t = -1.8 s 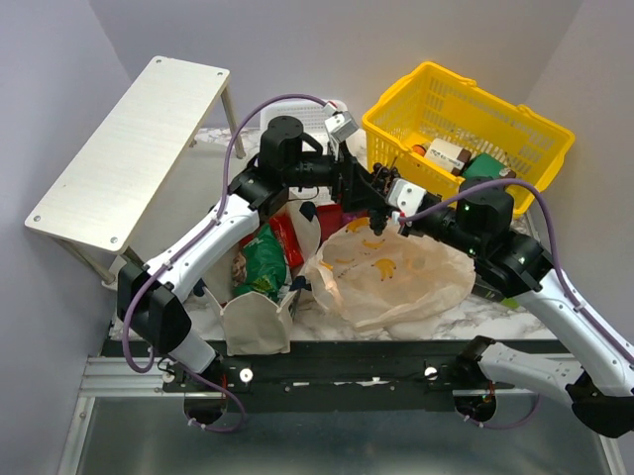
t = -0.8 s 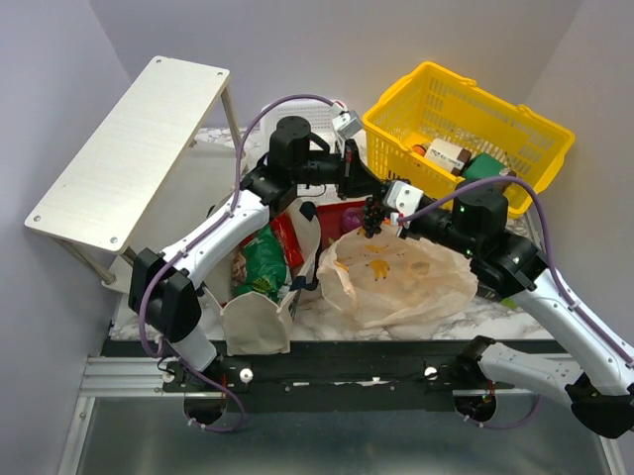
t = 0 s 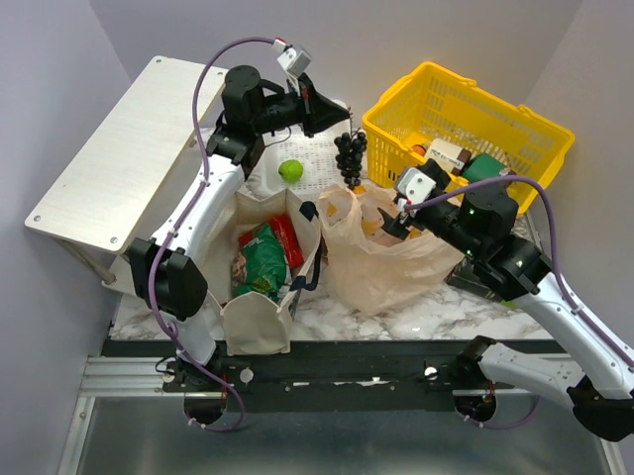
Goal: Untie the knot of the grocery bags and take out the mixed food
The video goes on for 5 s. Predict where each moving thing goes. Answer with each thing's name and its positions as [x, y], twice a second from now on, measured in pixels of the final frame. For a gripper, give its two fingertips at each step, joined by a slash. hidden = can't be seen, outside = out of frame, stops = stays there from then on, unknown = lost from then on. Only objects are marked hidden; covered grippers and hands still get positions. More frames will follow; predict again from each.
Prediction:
dark grape bunch: [351, 158] [330, 150] [320, 150] [310, 159] [303, 159] [303, 159] [303, 159] [303, 159] [303, 159] hidden [303, 159]
banana-print plastic bag: [389, 249] [389, 252] [388, 253] [388, 253] [390, 257] [396, 269] [401, 284] [412, 298] [415, 302] [405, 290] [399, 286]
robot's left gripper: [349, 112]/[349, 112] [326, 86]/[326, 86] [318, 112]/[318, 112] [308, 118]/[320, 122] [330, 106]/[347, 120] [371, 176]/[385, 203] [372, 239]/[372, 239] [377, 233]/[377, 233] [355, 233]/[355, 233] [333, 220]/[337, 245] [266, 193]/[286, 222]
robot's right gripper: [378, 206]/[404, 168] [380, 224]/[402, 188] [384, 231]/[404, 196] [381, 234]/[399, 198] [394, 244]/[414, 210] [407, 283]/[418, 246] [415, 299]/[422, 262] [433, 318]/[436, 284] [449, 314]/[455, 280] [440, 291]/[455, 257] [433, 257]/[457, 226]

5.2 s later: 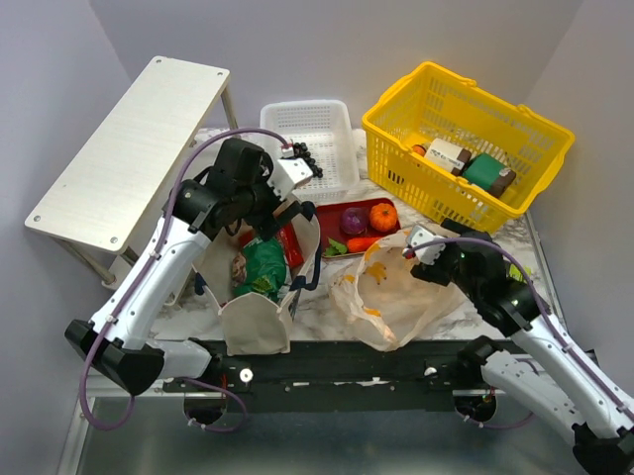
banana-print plastic bag: [398, 288] [409, 293] [437, 299] [483, 301] [535, 303] [538, 310] stops
canvas tote bag: [259, 274] [259, 274] [259, 274] [259, 274] [259, 274] [257, 274] [257, 275] [263, 284] [286, 300] [320, 299] [371, 298]
green chip bag: [261, 265] [261, 265] [261, 265] [261, 265] [261, 265] [261, 265] [261, 265] [271, 284] [287, 297] [316, 302] [365, 310]
red candy bag: [277, 242] [277, 242] [277, 242] [277, 242] [277, 242] [277, 242] [277, 243] [292, 255] [316, 271] [352, 285] [402, 317]
dark red and white snack bag: hidden hidden hidden hidden hidden hidden hidden [233, 316] [246, 322] [271, 310] [326, 293]
robot's left gripper: [261, 195]/[282, 225] [273, 189]/[293, 218] [288, 182]/[307, 211] [291, 180]/[310, 209] [288, 175]/[310, 204] [250, 173]/[274, 202] [270, 217]/[270, 217] [278, 231]/[278, 231] [326, 248]/[326, 248] [384, 248]/[384, 248] [455, 244]/[444, 274]
robot's right gripper: [434, 256]/[455, 225] [467, 239]/[467, 237] [518, 261]/[518, 261] [582, 273]/[582, 273] [567, 244]/[598, 218] [440, 234]/[465, 201] [431, 212]/[456, 185] [434, 212]/[462, 185] [444, 202]/[476, 179] [452, 199]/[487, 180] [473, 190]/[514, 176]

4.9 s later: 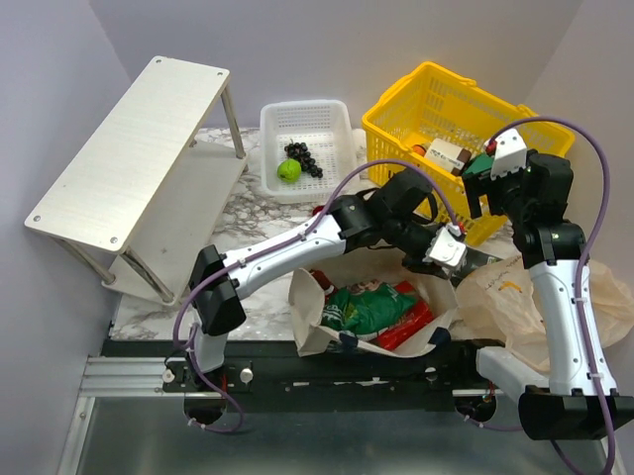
canvas tote bag: [371, 299] [371, 293] [372, 290] [374, 289] [374, 285] [373, 279] stops
green chip bag: [365, 310] [365, 309] [362, 308] [356, 300] [358, 292] [368, 255] [372, 225] [373, 198] [338, 134] [195, 86] [155, 85]
dark red and white snack bag: [326, 293] [326, 292] [327, 289] [332, 277] [335, 272] [338, 280] stops
robot's left gripper: [455, 260]/[447, 277] [371, 151]/[382, 197] [331, 235]/[336, 252] [355, 228]/[355, 228] [340, 204]/[353, 233] [325, 191]/[337, 234] [339, 197]/[348, 236] [352, 205]/[352, 205] [318, 101]/[318, 101] outside [180, 87]/[180, 87]
robot's right gripper: [471, 192]/[511, 178] [458, 164]/[495, 138] [393, 299]/[385, 260] [385, 318]/[378, 281] [383, 295]/[383, 287] [403, 238]/[403, 238] [403, 217]/[403, 217] [412, 218]/[422, 202] [434, 175]/[472, 148] [431, 189]/[467, 166] [430, 196]/[464, 174]

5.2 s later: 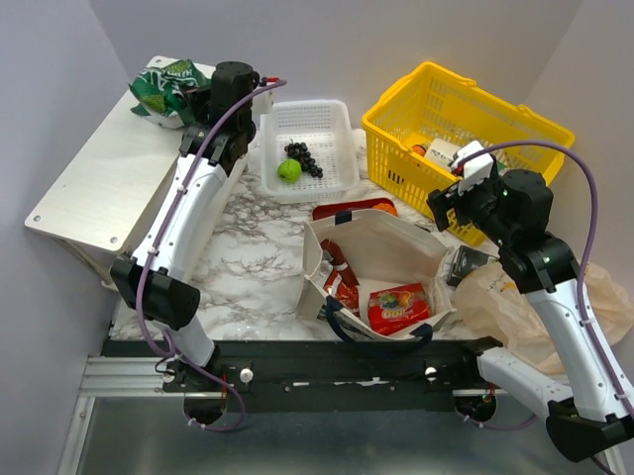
green chip bag: [170, 94] [148, 89] [139, 89] [139, 89] [163, 98] [161, 99] [161, 98] [163, 95] [166, 91] stops
robot's left gripper: [182, 91]/[182, 91] [162, 78]/[167, 95] [187, 25]/[209, 46] [78, 33]/[78, 33] [148, 96]/[148, 96] [146, 78]/[146, 78] [177, 74]/[177, 74] [185, 78]/[185, 78] [206, 59]/[206, 59] [171, 40]/[171, 40] [146, 76]/[153, 77]
robot's right gripper: [429, 199]/[463, 177] [430, 208]/[463, 188] [430, 209]/[464, 189] [428, 213]/[461, 194] [432, 214]/[465, 196] [434, 217]/[466, 201] [432, 223]/[464, 208] [436, 226]/[468, 212] [436, 228]/[468, 215] [437, 229]/[469, 216] [430, 226]/[460, 207]

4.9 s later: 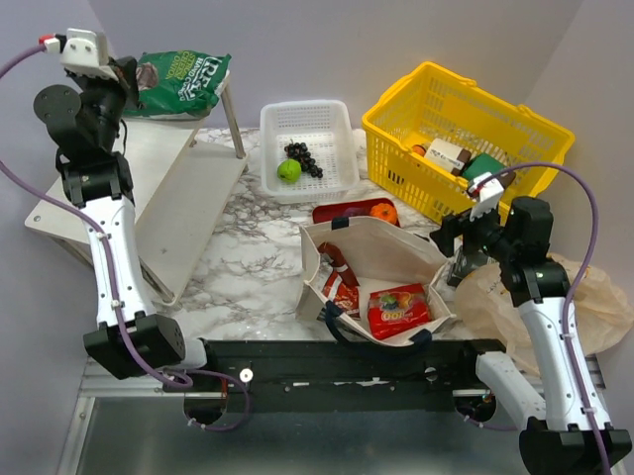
canvas tote bag: [372, 282] [373, 278] [373, 277] [373, 276] [373, 286] [372, 296] [372, 296] [372, 296] [373, 291] [377, 270] [378, 267]
red candy bag: [398, 311] [398, 308] [398, 308] [398, 308] [394, 300] [392, 296] [397, 299] [394, 301] [389, 295] [387, 257] [394, 154]
dark red and white snack bag: [339, 282] [339, 280] [340, 279] [341, 277] [337, 280] [335, 281] [341, 273] [342, 272] stops
robot's left gripper: [134, 55]/[134, 55] [254, 91]/[279, 116] [334, 190]/[345, 213] [353, 226]/[355, 232] [359, 228]/[359, 228] [341, 260]/[341, 260] [353, 237]/[353, 237] [351, 232]/[351, 232] [349, 232]/[349, 232] [339, 175]/[358, 203] [336, 121]/[360, 159]
robot's right gripper: [432, 232]/[461, 217] [408, 223]/[430, 186] [399, 291]/[403, 252] [402, 298]/[406, 259] [411, 302]/[413, 266] [415, 305]/[415, 269] [398, 313]/[385, 291] [410, 336]/[396, 307] [399, 296]/[399, 296] [411, 242]/[411, 242] [412, 155]/[412, 155]

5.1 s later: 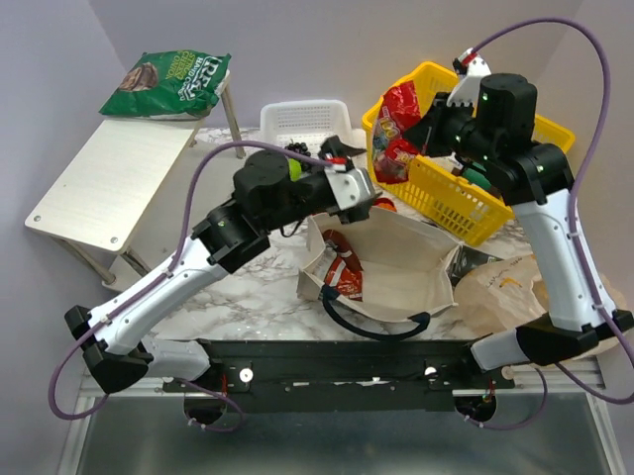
red candy bag: [395, 133] [391, 113] [388, 120] [348, 137] [287, 157] [243, 177] [228, 185] [226, 188] [237, 202] [251, 216] [251, 228]
robot's left gripper: [363, 146]/[380, 188] [371, 136]/[394, 169] [367, 131]/[374, 137] [343, 151]/[343, 151] [265, 159]/[265, 159] [231, 188]/[231, 188] [217, 184]/[217, 184] [212, 201]/[213, 200] [233, 202]/[233, 202] [230, 238]/[244, 234] [243, 221]/[263, 220]
robot's right gripper: [404, 133]/[404, 133] [396, 113]/[396, 113] [391, 114]/[391, 114] [397, 108]/[418, 115] [410, 115]/[431, 118] [412, 126]/[434, 126] [416, 135]/[441, 132] [420, 146]/[446, 144] [422, 147]/[447, 146] [423, 148]/[448, 148] [420, 151]/[445, 151]

